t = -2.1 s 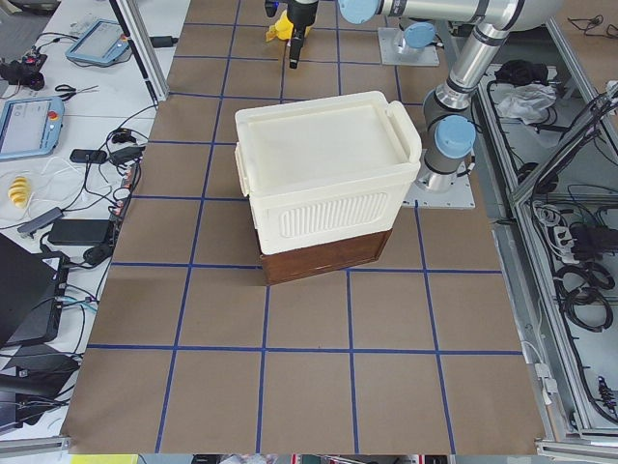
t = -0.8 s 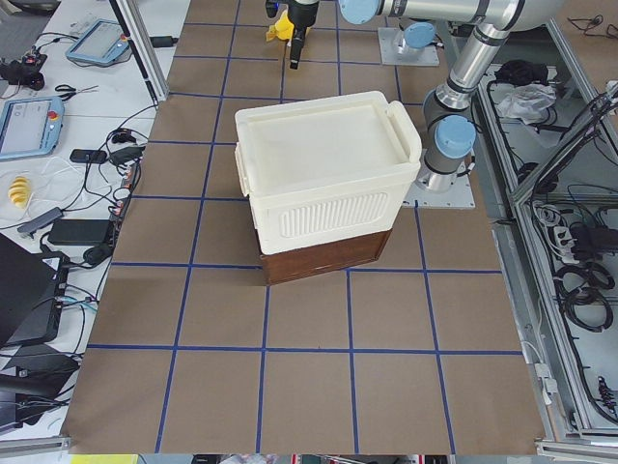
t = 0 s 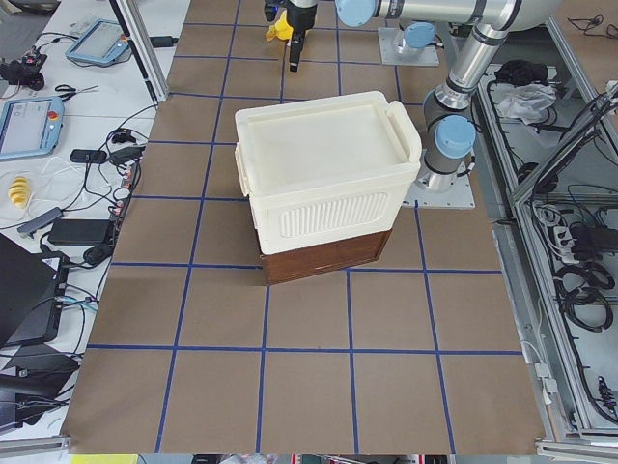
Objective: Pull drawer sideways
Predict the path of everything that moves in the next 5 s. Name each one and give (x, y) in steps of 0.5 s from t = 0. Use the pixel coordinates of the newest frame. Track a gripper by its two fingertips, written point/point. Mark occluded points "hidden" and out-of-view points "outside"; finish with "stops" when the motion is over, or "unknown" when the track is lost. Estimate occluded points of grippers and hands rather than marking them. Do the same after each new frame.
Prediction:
black two-finger gripper: (293, 72)/(295, 68) (291, 96)/(297, 92) (289, 120)/(299, 117) (287, 144)/(301, 142) (286, 148)/(302, 146) (286, 151)/(303, 149) (286, 153)/(303, 151) stops

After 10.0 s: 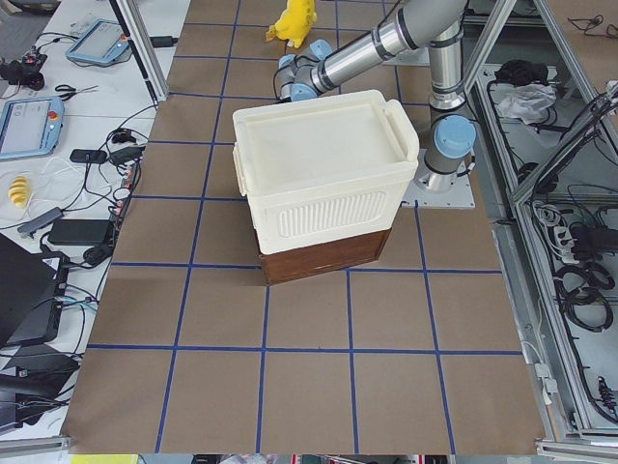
black two-finger gripper: (286, 150)/(303, 148) (286, 148)/(303, 146) (286, 147)/(303, 145) (285, 145)/(303, 143) (284, 142)/(301, 140) (283, 138)/(300, 136) (281, 133)/(298, 131) (280, 130)/(296, 128) (280, 127)/(296, 125) (280, 124)/(296, 122) (280, 119)/(296, 117)

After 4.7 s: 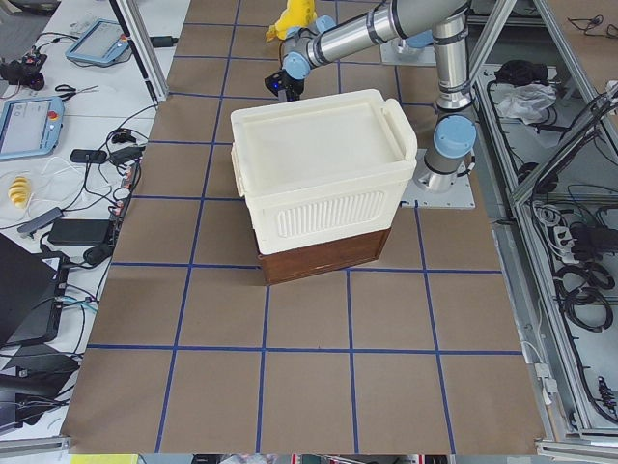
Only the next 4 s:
black two-finger gripper: (280, 123)/(296, 121) (279, 116)/(296, 115) (279, 110)/(295, 108) (278, 104)/(294, 102) (283, 91)/(295, 88) (289, 79)/(296, 74) (291, 70)/(295, 65) (289, 67)/(292, 62) (287, 63)/(289, 59)

